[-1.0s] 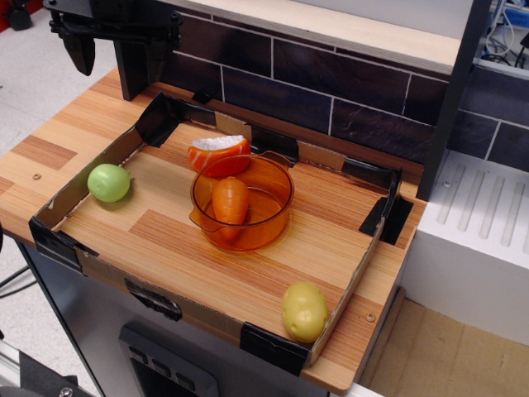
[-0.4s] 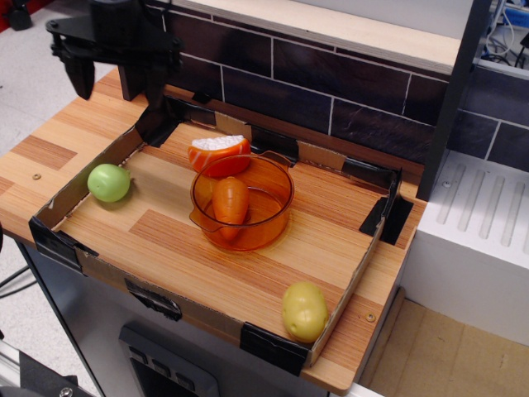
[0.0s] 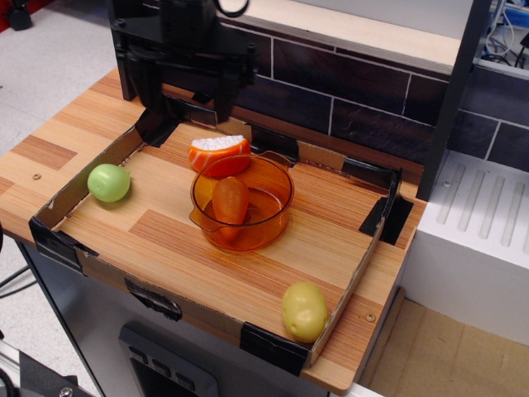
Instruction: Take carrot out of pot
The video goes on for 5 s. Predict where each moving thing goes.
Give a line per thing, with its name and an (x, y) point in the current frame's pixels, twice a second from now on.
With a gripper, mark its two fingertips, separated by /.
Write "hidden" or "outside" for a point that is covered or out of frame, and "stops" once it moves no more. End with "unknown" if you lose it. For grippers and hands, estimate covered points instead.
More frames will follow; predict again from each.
orange toy carrot: (230, 206) (230, 206) (230, 206) (230, 206) (230, 206) (234, 206) (239, 182) (221, 133) (163, 120) (150, 137) (148, 145)
black robot gripper: (151, 112)/(222, 122) (187, 147)/(260, 157) (202, 180)/(272, 189) (206, 194)/(273, 200) (205, 204)/(272, 210) (211, 209)/(265, 214) (215, 186)/(267, 191) (197, 141)/(249, 141) (145, 139)/(191, 127) (127, 145)/(176, 146) (126, 153)/(174, 154)

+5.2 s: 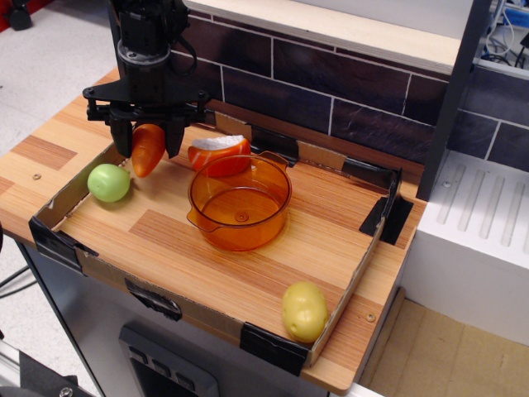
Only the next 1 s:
orange toy carrot: (147, 149) (143, 159) (157, 157)
black robot gripper: (126, 156)/(173, 157) (115, 157)/(179, 157) (112, 129)/(179, 122)

